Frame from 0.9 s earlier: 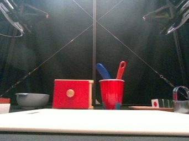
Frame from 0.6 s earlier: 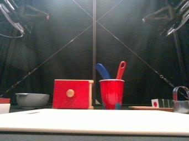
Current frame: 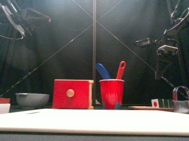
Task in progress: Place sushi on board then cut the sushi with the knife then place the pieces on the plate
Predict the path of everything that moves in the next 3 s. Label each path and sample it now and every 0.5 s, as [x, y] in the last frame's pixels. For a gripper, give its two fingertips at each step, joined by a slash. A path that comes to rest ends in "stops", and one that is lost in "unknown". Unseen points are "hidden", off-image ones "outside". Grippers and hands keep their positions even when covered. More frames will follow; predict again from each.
green toy sushi roll: [162, 104] [162, 104] [162, 104] [162, 104] [160, 103] [158, 79] [163, 67]
robot's left gripper: [45, 21]/[45, 21] [46, 19]/[46, 19] [48, 23]/[48, 23] [49, 24]/[49, 24] [49, 24]/[49, 24] [48, 26]/[48, 26] [47, 29]/[47, 29]
robot's right gripper: [154, 81]/[153, 81] [158, 92]/[152, 90] [161, 103]/[153, 100] [164, 110]/[155, 106] [159, 104]/[154, 102] [152, 74]/[154, 79] [152, 63]/[162, 70]

